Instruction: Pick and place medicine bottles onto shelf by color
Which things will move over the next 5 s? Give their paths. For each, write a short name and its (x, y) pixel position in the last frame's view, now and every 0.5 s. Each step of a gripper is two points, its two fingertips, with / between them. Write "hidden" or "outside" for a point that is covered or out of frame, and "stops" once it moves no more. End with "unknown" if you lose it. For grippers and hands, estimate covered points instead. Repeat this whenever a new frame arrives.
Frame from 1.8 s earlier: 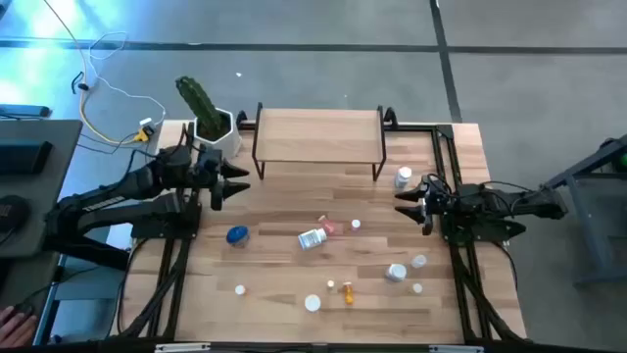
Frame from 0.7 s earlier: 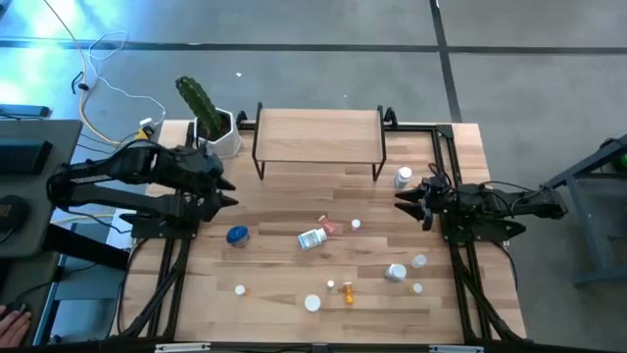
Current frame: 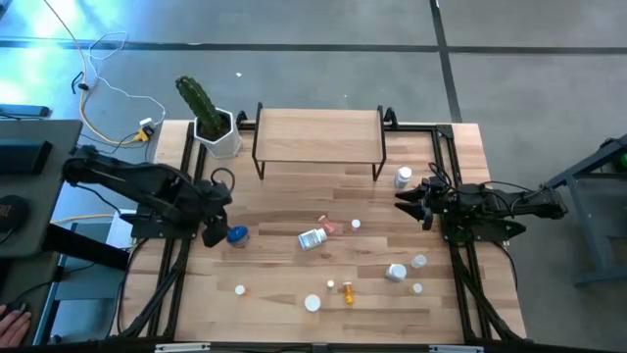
bottle with blue cap: (238, 236) (238, 236) (238, 236) hidden hidden hidden hidden hidden hidden (257, 135) (252, 103)
robot's left gripper: (225, 216)/(229, 229) (224, 222)/(231, 235) (230, 220)/(237, 235) (234, 225)/(239, 241) (234, 229)/(239, 245) (238, 234)/(241, 250) (238, 240)/(240, 251) (241, 236)/(244, 248) (252, 184)/(255, 196) (241, 120)/(247, 131) (239, 95)/(245, 106)
robot's right gripper: (394, 204)/(394, 196) (394, 204)/(394, 196) (394, 204)/(394, 196) (394, 204)/(394, 196) (394, 204)/(394, 196) (394, 204)/(394, 196) (394, 204)/(394, 196) (394, 204)/(394, 197) (394, 203)/(394, 196) (395, 193)/(397, 186) (396, 186)/(399, 180)

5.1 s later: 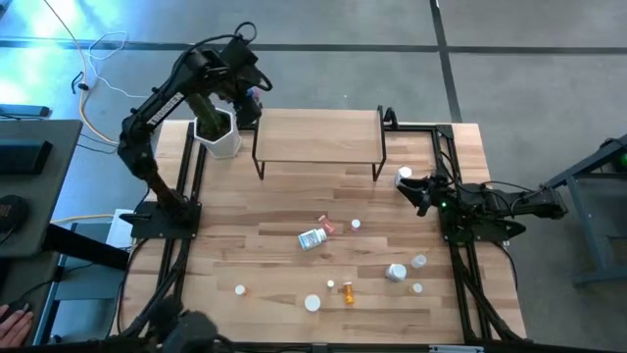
bottle with blue cap: (251, 96) (265, 105) (269, 119) (272, 122) (272, 123) (272, 123) hidden hidden (272, 123) stops
robot's left gripper: (242, 95)/(248, 105) (262, 105)/(268, 114) (268, 118)/(273, 128) (269, 118)/(275, 129) (273, 111)/(279, 126) (274, 99)/(282, 114) (284, 117)/(291, 133) (297, 155)/(302, 173) (293, 177)/(297, 193) (290, 191)/(293, 205) (262, 191)/(265, 200)

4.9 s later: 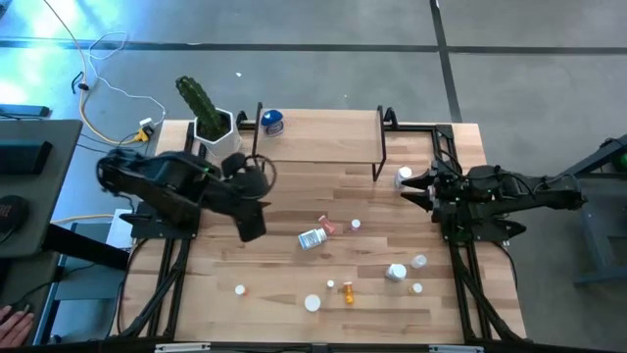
robot's left gripper: (265, 191)/(268, 201) (253, 194)/(256, 203) (252, 209)/(254, 216) (253, 214)/(254, 222) (253, 216)/(254, 224) (253, 210)/(254, 223) stops
robot's right gripper: (399, 194)/(400, 184) (398, 194)/(399, 184) (383, 191)/(385, 182) (376, 201)/(380, 190) (365, 217)/(368, 204) (357, 222)/(360, 210) (353, 226)/(356, 215) (353, 228)/(356, 217) (354, 226)/(355, 221) (349, 223)/(351, 217) (343, 198)/(346, 192)

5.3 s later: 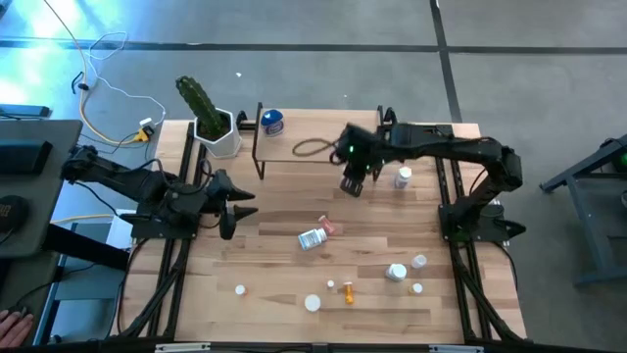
robot's left gripper: (255, 197)/(258, 208) (255, 183)/(260, 193) (255, 176)/(261, 185) (255, 176)/(261, 185) (255, 176)/(261, 185) (255, 178)/(261, 187) (256, 182)/(261, 191) (255, 181)/(262, 193) (257, 195)/(260, 208) (248, 229)/(247, 244) (244, 253)/(241, 271)
robot's right gripper: (344, 172)/(347, 166) (362, 128)/(366, 123) (377, 97)/(381, 93) (374, 110)/(378, 106) (367, 117)/(371, 112) (368, 117)/(371, 112) (364, 116)/(372, 106) (365, 111)/(374, 102) (361, 122)/(372, 114) (351, 142)/(362, 134) (347, 151)/(358, 144)

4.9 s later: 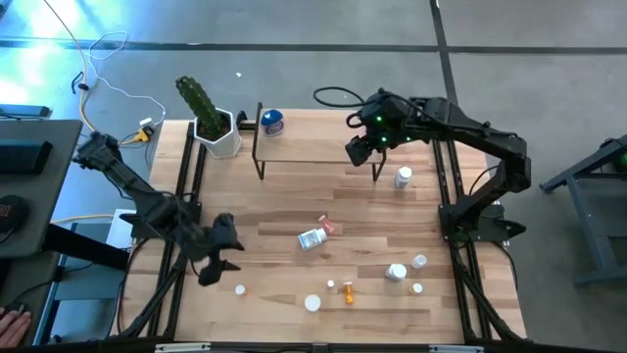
small orange bottle with white cap: (241, 290) (241, 290) (241, 290) (241, 290) hidden hidden (261, 241) (265, 190) (266, 142) (269, 140) hidden
robot's left gripper: (244, 251)/(241, 269) (242, 265)/(239, 283) (243, 278)/(240, 296) (244, 280)/(242, 296) (244, 284)/(243, 291) (253, 272)/(252, 280) (265, 239)/(264, 247) (268, 186)/(269, 194) (263, 130)/(267, 137) (272, 140)/(276, 146) (269, 144)/(272, 150)
robot's right gripper: (347, 150)/(358, 143) (347, 151)/(358, 144) (348, 151)/(358, 144) (348, 151)/(358, 144) (348, 150)/(359, 142) (348, 150)/(360, 143) (351, 148)/(363, 141) (352, 144)/(364, 137) (358, 129)/(372, 123) (367, 117)/(380, 111) (369, 115)/(382, 108)

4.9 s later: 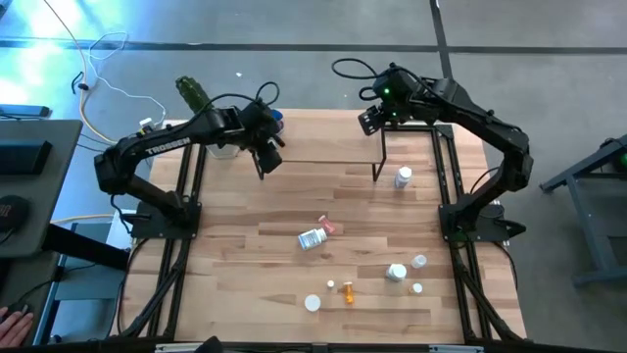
robot's left gripper: (270, 143)/(273, 149) (267, 144)/(271, 150) (265, 142)/(273, 153) (262, 134)/(270, 147) (259, 159)/(266, 172) (266, 191)/(270, 206) (263, 215)/(265, 232) (260, 224)/(262, 241) stops
robot's right gripper: (369, 115)/(382, 108) (369, 115)/(382, 108) (367, 121)/(379, 113) (376, 122)/(388, 113) (381, 158)/(391, 148) (387, 200)/(397, 191) (397, 241)/(408, 233) (402, 267)/(413, 257) (399, 279)/(408, 266) (396, 278)/(405, 264) (394, 277)/(404, 264)

